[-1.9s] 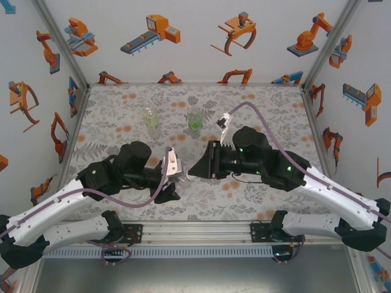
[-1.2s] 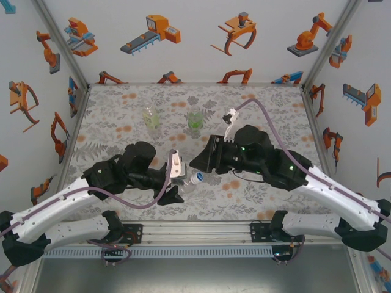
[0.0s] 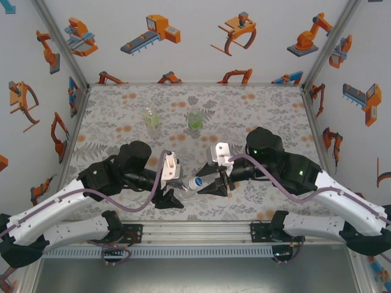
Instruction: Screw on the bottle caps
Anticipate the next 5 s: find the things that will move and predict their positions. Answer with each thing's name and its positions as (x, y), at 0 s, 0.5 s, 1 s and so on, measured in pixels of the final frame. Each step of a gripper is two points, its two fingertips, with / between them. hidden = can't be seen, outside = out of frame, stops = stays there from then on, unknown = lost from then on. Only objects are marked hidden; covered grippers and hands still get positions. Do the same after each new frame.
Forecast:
robot's left gripper: (191, 187)/(189, 202) (190, 186)/(188, 202) (191, 187)/(189, 202) (191, 187)/(189, 202) (191, 187)/(189, 202) (188, 179)/(189, 193) (187, 177)/(188, 191) (190, 185)/(189, 200) stops
robot's right gripper: (195, 187)/(193, 172) (193, 188)/(191, 173) (193, 187)/(191, 173) (194, 186)/(192, 173) (193, 183)/(192, 173) (192, 163)/(196, 159) (197, 157)/(204, 160) (196, 161)/(206, 151) (196, 187)/(194, 167) (194, 185)/(192, 171) (191, 178)/(191, 170)

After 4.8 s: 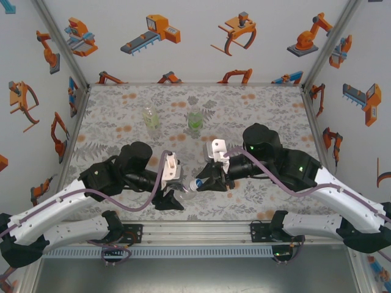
clear plastic bottle: (186, 190) (186, 186) (186, 182) (185, 183) (184, 187) (182, 190) (182, 187) (182, 183) (183, 180) (202, 170) (221, 161)
blue and white bottle cap: (197, 184) (197, 179) (197, 175) (196, 177) (195, 180) (193, 184) (192, 180) (191, 176) (191, 173) hidden hidden
robot's left gripper: (191, 188)/(189, 203) (187, 180)/(188, 194) (188, 178)/(190, 192) (190, 185)/(188, 200) (189, 189)/(186, 204) (189, 189)/(186, 204) (190, 190)/(187, 205) (189, 185)/(187, 200) (186, 175)/(188, 190) (183, 169)/(187, 190) (174, 158)/(184, 184)
robot's right gripper: (193, 183)/(192, 174) (189, 162)/(194, 159) (198, 157)/(205, 160) (198, 158)/(207, 149) (196, 187)/(192, 167) (190, 186)/(187, 174) (189, 188)/(186, 175) (186, 174)/(187, 165) (192, 155)/(198, 157) (194, 153)/(200, 157) (222, 141)/(229, 143)

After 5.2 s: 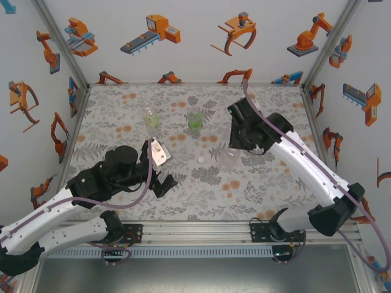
clear plastic bottle: (229, 157) (237, 125) (236, 118) (236, 118) hidden hidden hidden (236, 118) stops
bottle with bright green label: (195, 119) (195, 119) (195, 119) (195, 119) (195, 119) (195, 119) (195, 119) (195, 119) (194, 120) (194, 123) (192, 131)
robot's left gripper: (168, 153)/(182, 176) (159, 152)/(175, 169) (159, 154)/(176, 169) (158, 154)/(175, 169) (156, 155)/(173, 169) (155, 155)/(172, 168) (150, 157)/(169, 170) (146, 159)/(165, 171) (144, 161)/(164, 171) (147, 160)/(167, 170) (153, 153)/(171, 165)
robot's right gripper: (232, 134)/(240, 135) (236, 104)/(243, 104) (236, 99)/(242, 98) (235, 98)/(242, 97) (235, 93)/(245, 92) (213, 103)/(229, 100) (200, 112)/(219, 108) (186, 112)/(203, 107) (186, 116)/(199, 111) (186, 114)/(195, 109) (184, 122)/(192, 115)

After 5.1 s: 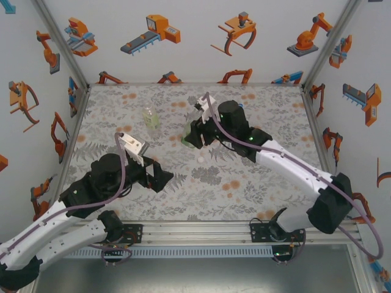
bottle with bright green label: (192, 132) (195, 150) (192, 154) (188, 156) (185, 155) (185, 157) (185, 156) (184, 154) (180, 154) (163, 156) (148, 162)
robot's left gripper: (154, 152)/(172, 164) (172, 150)/(183, 170) (186, 151)/(191, 175) (192, 153)/(195, 174) (190, 157)/(192, 172) (189, 159)/(190, 173) (188, 154)/(191, 170) (191, 152)/(193, 167) (188, 152)/(191, 166) (168, 152)/(174, 165) (148, 158)/(156, 169)
robot's right gripper: (184, 128)/(192, 121) (190, 145)/(196, 136) (193, 151)/(197, 142) (183, 154)/(186, 146) (179, 155)/(181, 146) (181, 147)/(185, 135) (182, 143)/(185, 135) (179, 143)/(183, 135) (182, 143)/(189, 132) (198, 134)/(212, 125) (194, 136)/(207, 133)

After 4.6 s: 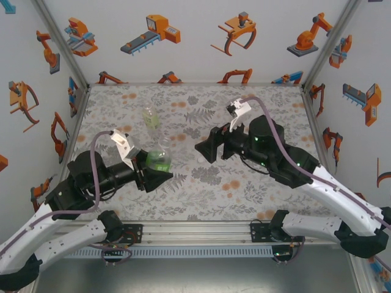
bottle with bright green label: (159, 157) (146, 163) (132, 170) (122, 174) (119, 175) (116, 176) (115, 176) (115, 176) (117, 175) (133, 170) (152, 165)
translucent bottle cap: hidden hidden hidden (160, 163) (160, 163) (160, 163) (160, 163) (160, 163) (174, 167) (204, 176) (217, 180)
robot's left gripper: (164, 153)/(170, 165) (145, 160)/(153, 170) (131, 167)/(139, 177) (125, 168)/(133, 178) (122, 170)/(130, 180) (119, 170)/(127, 181) (118, 170)/(126, 180) (118, 170)/(126, 180) (119, 170)/(127, 180) (134, 165)/(142, 174) (158, 160)/(166, 169)
robot's right gripper: (199, 133)/(213, 125) (194, 138)/(207, 136) (195, 145)/(207, 145) (176, 143)/(186, 142) (172, 148)/(182, 147) (157, 151)/(167, 149) (156, 153)/(165, 151) (155, 154)/(163, 152) (165, 159)/(172, 157) (211, 166)/(219, 166) (211, 170)/(219, 170)

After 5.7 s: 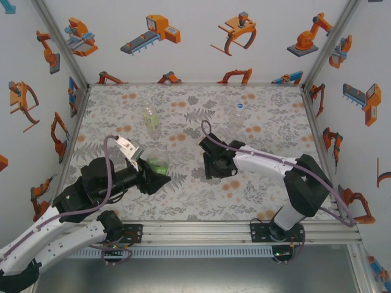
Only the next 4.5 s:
robot's right gripper: (208, 168)/(219, 167) (208, 169)/(217, 168) (208, 170)/(218, 170) (209, 173)/(218, 172) (208, 170)/(212, 171) (212, 165)/(217, 168) (217, 161)/(226, 163) (208, 166)/(218, 166) stops

